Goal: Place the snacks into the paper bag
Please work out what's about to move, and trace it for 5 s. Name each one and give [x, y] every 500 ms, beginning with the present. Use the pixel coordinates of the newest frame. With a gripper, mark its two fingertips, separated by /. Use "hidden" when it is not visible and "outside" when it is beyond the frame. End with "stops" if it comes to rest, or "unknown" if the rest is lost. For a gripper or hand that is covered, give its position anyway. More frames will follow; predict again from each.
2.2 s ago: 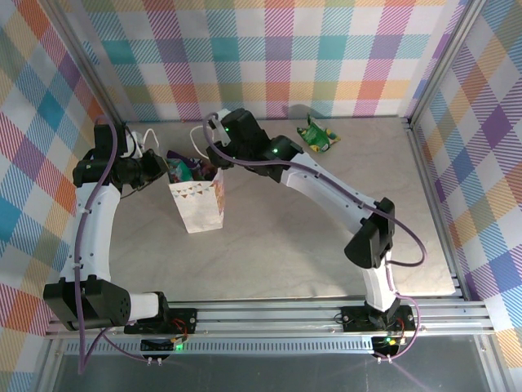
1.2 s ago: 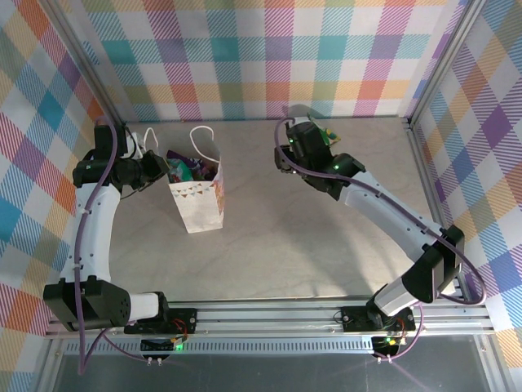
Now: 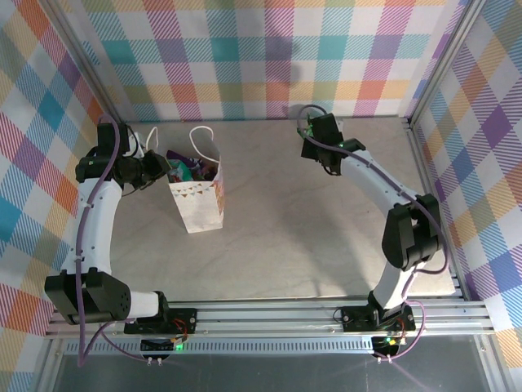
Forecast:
green Fox's candy packet: [317, 136] [317, 136] [317, 136] [317, 136] [317, 136] [319, 137] [320, 139] [317, 143] [313, 151] [311, 159] [304, 154]
robot's left gripper: [164, 172]/[168, 169] [162, 172]/[166, 169] [159, 170]/[165, 166] stops
robot's right gripper: [312, 147]/[334, 152] [308, 138]/[330, 140] [304, 134]/[325, 134] [299, 138]/[324, 136] [302, 141]/[327, 137] [307, 141]/[331, 135] [313, 139]/[325, 136] [314, 142]/[322, 141] [306, 156]/[313, 155] [304, 163]/[311, 163] [297, 159]/[305, 159]

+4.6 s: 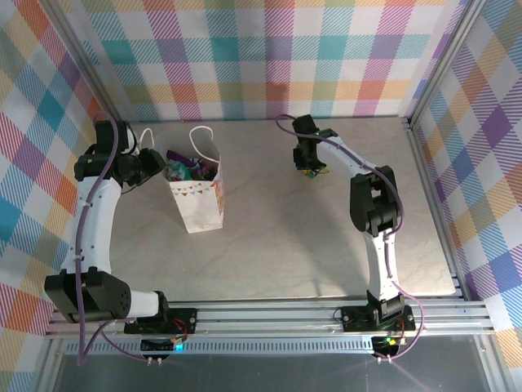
green Fox's candy packet: [311, 160] [302, 153] [295, 147] [279, 145] [263, 143] [249, 134] [231, 133] [212, 137] [194, 143] [186, 149] [191, 151]
robot's right gripper: [303, 165]/[310, 164] [296, 157]/[303, 157] [292, 151]/[300, 151] [287, 144]/[294, 144] [265, 149]/[272, 149] [250, 143]/[255, 142] [232, 143]/[236, 142] [215, 145]/[218, 145] [193, 151]/[197, 152] [185, 157]/[189, 158] [190, 156]/[196, 156]

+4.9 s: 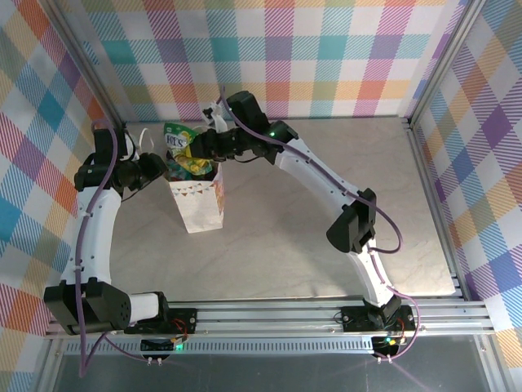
green Fox's candy packet: [188, 150] [201, 156] [208, 154] [207, 152] [202, 150] [190, 158] [188, 162] [188, 163] [192, 165] stops
robot's right gripper: [187, 155]/[193, 156] [201, 162]/[209, 162] [208, 158]/[216, 158] [209, 153]/[217, 153] [198, 153]/[205, 153] [187, 162]/[194, 163] [185, 164]/[194, 165] [184, 164]/[196, 166] [185, 161]/[201, 164] [182, 148]/[202, 149] [196, 146]/[218, 144]

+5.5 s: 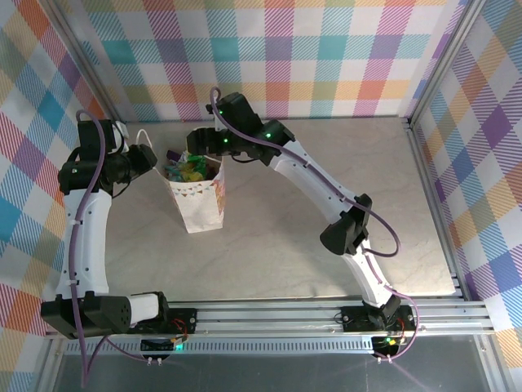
green Fox's candy packet: [194, 168] [194, 168] [193, 168] [193, 168] [196, 162] [203, 151] [253, 151] [261, 173] [279, 164] stops
white patterned paper bag: [194, 183] [194, 183] [194, 183] [194, 183] [195, 174] [199, 160] [252, 163] [259, 186] [276, 176] stops
purple snack packet: [184, 163] [184, 163] [184, 163] [184, 163] [185, 155] [186, 141] [239, 145] [245, 165] [256, 160] stops
robot's left gripper: [141, 163]/[150, 158] [137, 162]/[147, 157] [135, 158]/[145, 153] [134, 157]/[144, 152] [138, 150]/[141, 148] [157, 123]/[157, 123] [201, 127]/[201, 127] [215, 147]/[219, 146] [209, 142]/[215, 140] [211, 127]/[213, 127] [204, 138]/[215, 135]
robot's right gripper: [190, 145]/[211, 144] [178, 139]/[197, 139] [177, 140]/[193, 141] [170, 143]/[184, 145] [180, 142]/[181, 142] [226, 105]/[227, 105] [272, 94]/[273, 95] [296, 135]/[298, 136] [296, 114]/[299, 115] [302, 124]/[304, 125] [303, 122]/[318, 127]

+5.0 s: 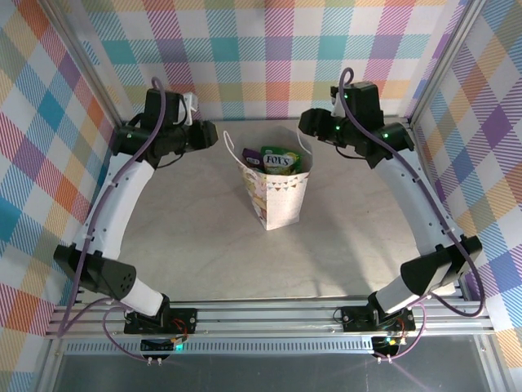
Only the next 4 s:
robot's left gripper: [204, 137]/[215, 135] [187, 170]/[202, 166] [172, 193]/[194, 190] [159, 202]/[187, 198] [162, 193]/[190, 190] stops
robot's right gripper: [303, 122]/[318, 127] [331, 147]/[361, 156] [366, 182]/[393, 196] [362, 194]/[389, 203] [353, 185]/[380, 189] [345, 190]/[371, 190] stops

